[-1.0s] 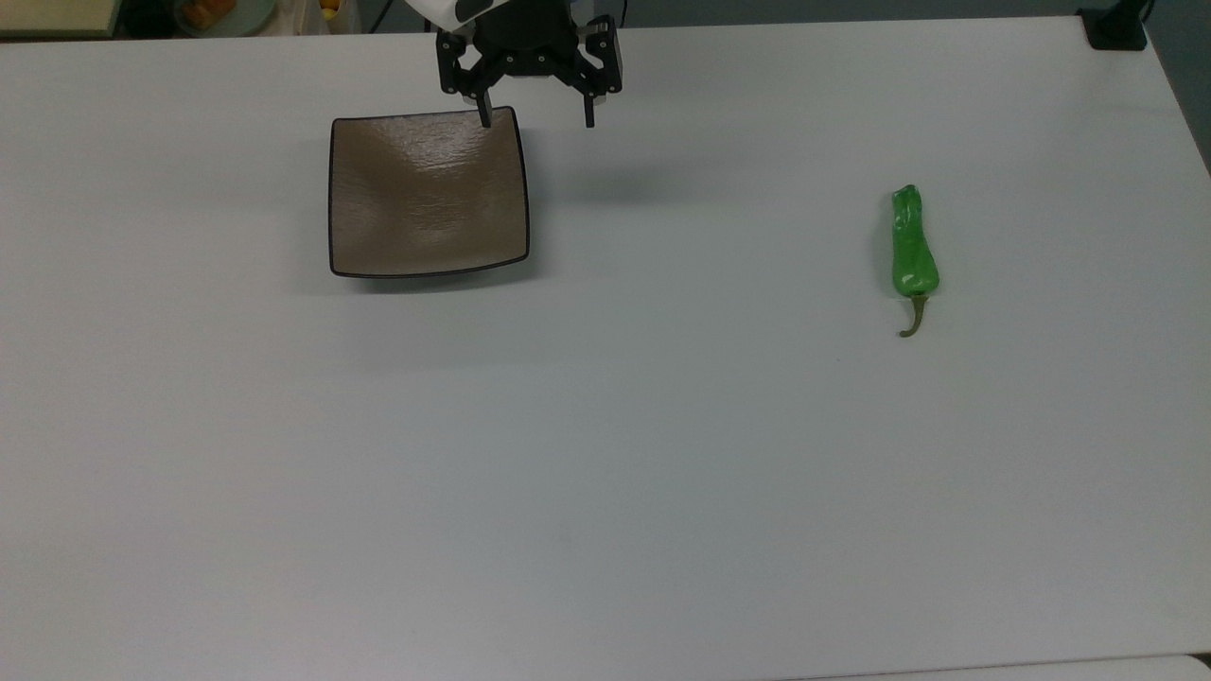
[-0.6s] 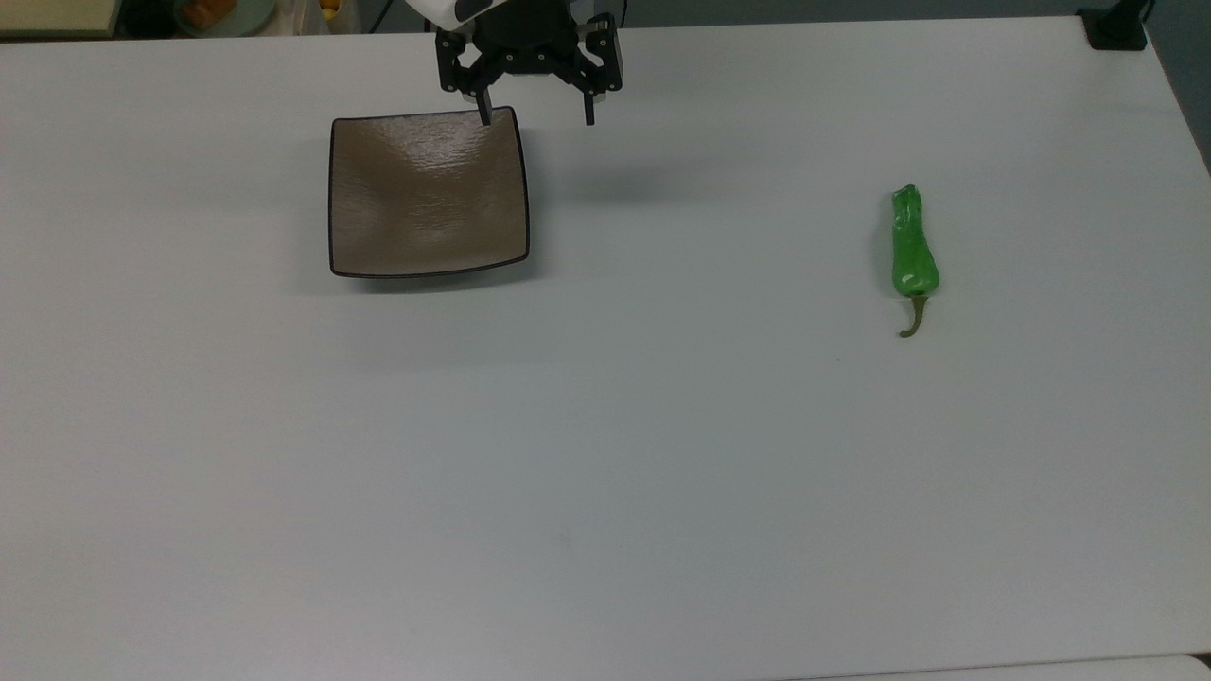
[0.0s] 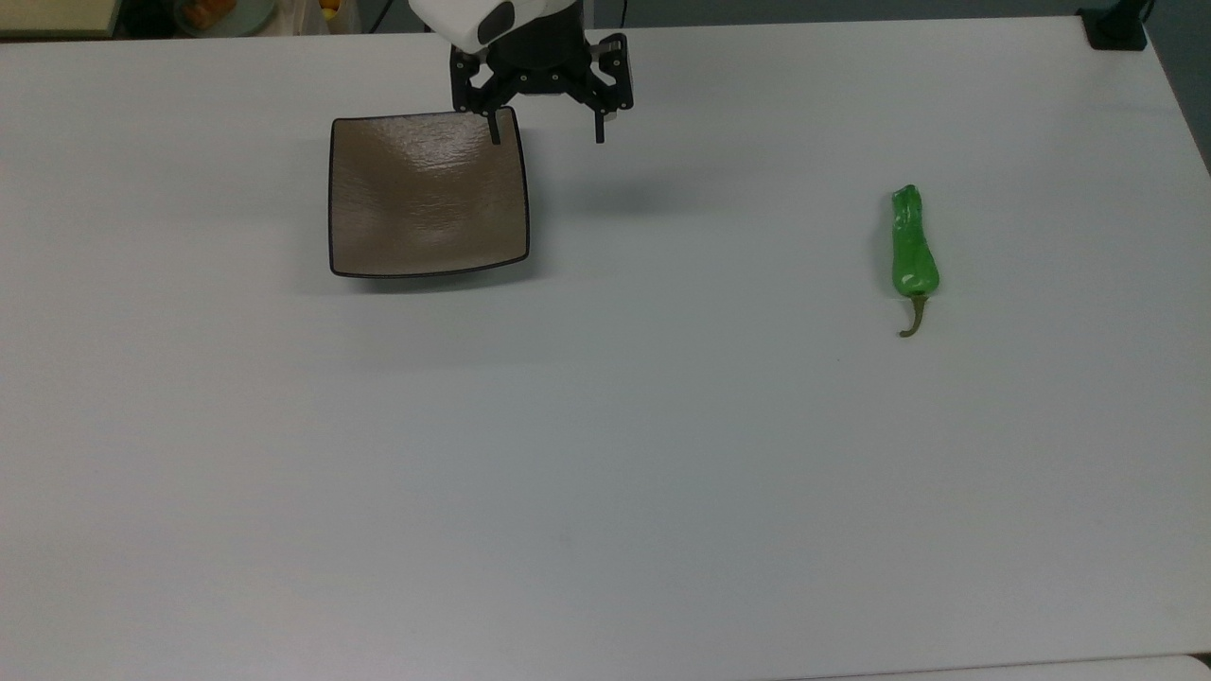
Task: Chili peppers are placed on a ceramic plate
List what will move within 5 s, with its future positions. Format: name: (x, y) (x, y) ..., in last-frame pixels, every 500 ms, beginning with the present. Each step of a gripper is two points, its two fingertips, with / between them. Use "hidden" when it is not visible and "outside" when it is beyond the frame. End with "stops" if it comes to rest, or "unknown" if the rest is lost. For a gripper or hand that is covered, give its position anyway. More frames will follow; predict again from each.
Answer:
gripper: (503, 136)/(596, 136) (507, 155)/(600, 154) (521, 152)/(615, 152) (643, 154)/(738, 151) (767, 183)/(861, 178) (817, 214)/(906, 210) (841, 240)/(925, 241) (851, 243)/(933, 243) (868, 241)/(948, 240) (899, 258)/(930, 258) (900, 262)/(931, 262)

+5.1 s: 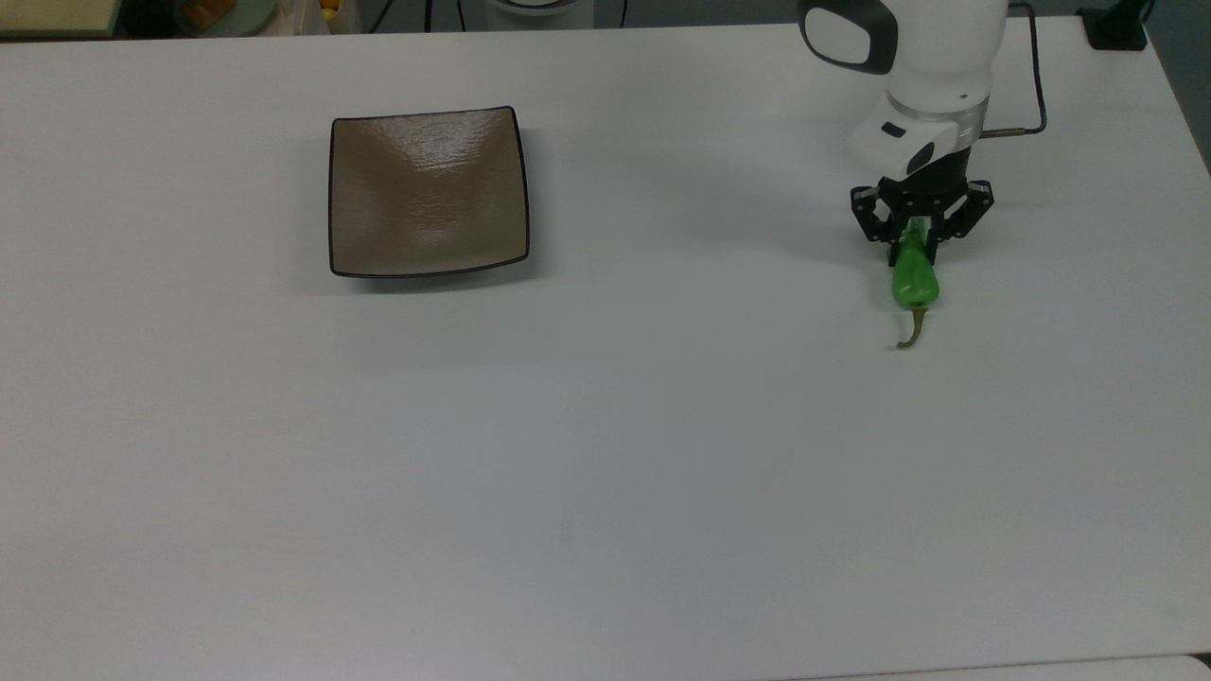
green chili pepper: (914, 263) (852, 244) (746, 186) (628, 171) (522, 162) (445, 153) (452, 176) stops
gripper: (897, 264)/(929, 263) (839, 243)/(869, 239) (727, 188)/(757, 180) (607, 174)/(640, 167) (478, 153)/(511, 146) (419, 147)/(454, 140) (392, 145)/(476, 129) (409, 137)/(498, 128) (486, 113)/(585, 106) (561, 69)/(663, 53) (531, 51)/(630, 41)

